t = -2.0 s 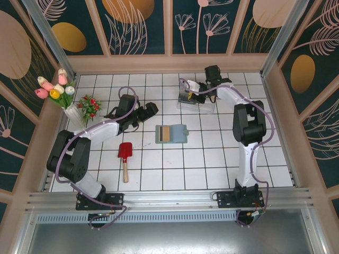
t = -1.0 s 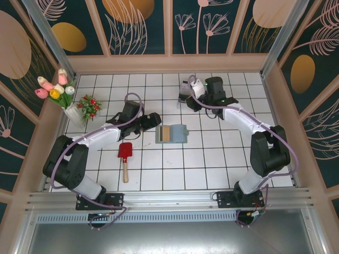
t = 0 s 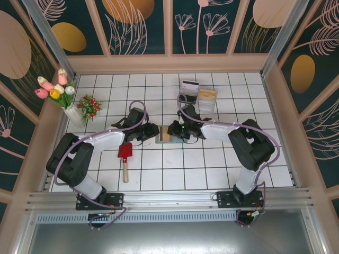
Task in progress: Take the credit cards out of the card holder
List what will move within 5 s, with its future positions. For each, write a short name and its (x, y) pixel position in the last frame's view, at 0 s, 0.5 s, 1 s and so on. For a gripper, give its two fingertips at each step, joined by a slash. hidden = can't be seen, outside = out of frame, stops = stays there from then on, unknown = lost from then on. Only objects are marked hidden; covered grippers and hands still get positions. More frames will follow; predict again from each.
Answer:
robot's left gripper: (153, 134)/(158, 132) (157, 132)/(159, 131) (158, 133)/(159, 133) (157, 134)/(158, 134) (157, 134)/(158, 134) (157, 135)/(159, 134) (157, 135)/(159, 134) (157, 135)/(159, 134) (157, 133)/(158, 132) (160, 127)/(160, 127) (159, 133)/(159, 133)

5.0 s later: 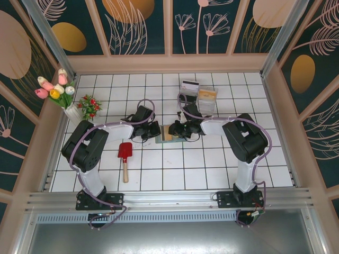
gold credit card with black stripe: (167, 133) (166, 133) (175, 132) (178, 120) (177, 114) (176, 109) (174, 108) (185, 95) (200, 89) (206, 92) (206, 94)
robot's left gripper: (159, 133)/(159, 133) (159, 133)/(159, 133) (158, 133)/(159, 133) (158, 117)/(167, 113) (166, 110)/(169, 108) (170, 105)/(170, 105) (170, 106)/(170, 106) (148, 121)/(158, 113) (137, 123)/(151, 117) (137, 125)/(150, 118) (137, 126)/(151, 120)
robot's right gripper: (169, 133)/(172, 134) (170, 133)/(171, 134) (179, 132)/(179, 132) (182, 120)/(183, 120) (181, 110)/(181, 111) (180, 107)/(180, 108) (176, 106)/(176, 106) (182, 91)/(182, 91) (204, 80)/(204, 80) (208, 92)/(209, 92) (209, 92)/(210, 92)

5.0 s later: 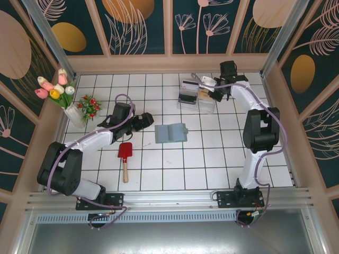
robot's left gripper: (137, 126)/(151, 120) (138, 128)/(151, 121) (138, 129)/(152, 122) (138, 129)/(152, 122) (138, 130)/(152, 123) (138, 130)/(152, 123) (138, 130)/(152, 123) (150, 134)/(161, 129) (157, 134)/(165, 130) stops
robot's right gripper: (210, 92)/(210, 92) (207, 94)/(207, 94) (205, 95)/(206, 94) (205, 96)/(205, 96) (206, 95)/(206, 95) (205, 94)/(206, 91) (203, 90)/(205, 87) (195, 91)/(199, 90) (181, 119)/(186, 120) (179, 128)/(184, 130) (178, 129)/(183, 130)

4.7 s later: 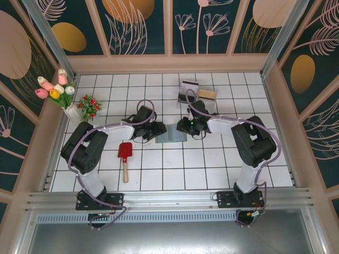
robot's left gripper: (157, 134)/(164, 131) (157, 134)/(165, 131) (158, 134)/(163, 132) (166, 127)/(169, 126) (164, 130)/(168, 128) (157, 132)/(162, 130) (156, 134)/(161, 132) (158, 135)/(162, 133) (163, 133)/(167, 131) (170, 130)/(174, 129) (172, 128)/(177, 126)
robot's right gripper: (178, 128)/(183, 130) (178, 129)/(183, 130) (178, 129)/(182, 130) (178, 129)/(182, 130) (177, 125)/(182, 127) (170, 127)/(175, 128) (170, 130)/(174, 132) (170, 132)/(175, 133) (170, 132)/(175, 133) (178, 126)/(183, 128) (183, 122)/(188, 124)

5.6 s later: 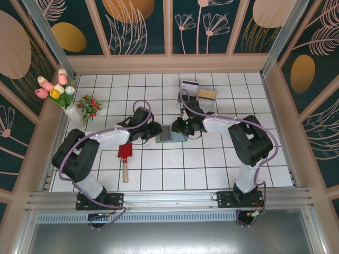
black VIP credit card: (165, 133) (165, 133) (165, 133) (166, 133) (168, 132) (175, 132) (175, 132) (176, 132) (176, 132) (176, 132) (173, 132)
robot's left gripper: (157, 132)/(160, 130) (157, 136)/(161, 134) (158, 136)/(163, 134) (160, 136)/(165, 133) (166, 132)/(171, 129) (173, 132)/(178, 130) (168, 128)/(173, 126) (167, 134)/(170, 132) (169, 134)/(172, 133) stops
robot's right gripper: (173, 130)/(176, 131) (174, 131)/(177, 132) (174, 131)/(177, 132) (174, 131)/(177, 132) (175, 127)/(179, 128) (184, 122)/(188, 123) (180, 125)/(183, 126) (179, 128)/(181, 128) stops

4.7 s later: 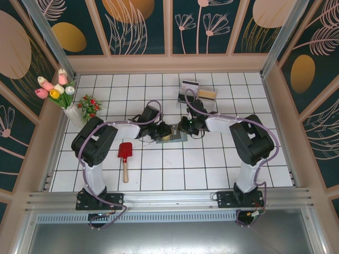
black VIP credit card: (175, 132) (171, 132) (167, 132) (164, 129) (169, 114) (170, 107) (172, 103) (179, 96) (184, 90) (187, 93) (187, 95)
robot's left gripper: (169, 134)/(171, 133) (168, 133)/(169, 133) (163, 133)/(163, 133) (159, 131)/(159, 131) (165, 116)/(165, 116) (164, 109)/(164, 109) (162, 111)/(163, 108) (138, 119)/(150, 110) (131, 124)/(145, 117) (132, 126)/(147, 119) (134, 128)/(148, 121)
robot's right gripper: (179, 129)/(181, 130) (179, 129)/(181, 130) (179, 129)/(181, 129) (177, 117)/(182, 119) (177, 110)/(181, 115) (174, 105)/(174, 108) (172, 107)/(172, 107) (183, 92)/(183, 92) (188, 87)/(188, 87) (189, 97)/(190, 97) (190, 98)/(190, 98)

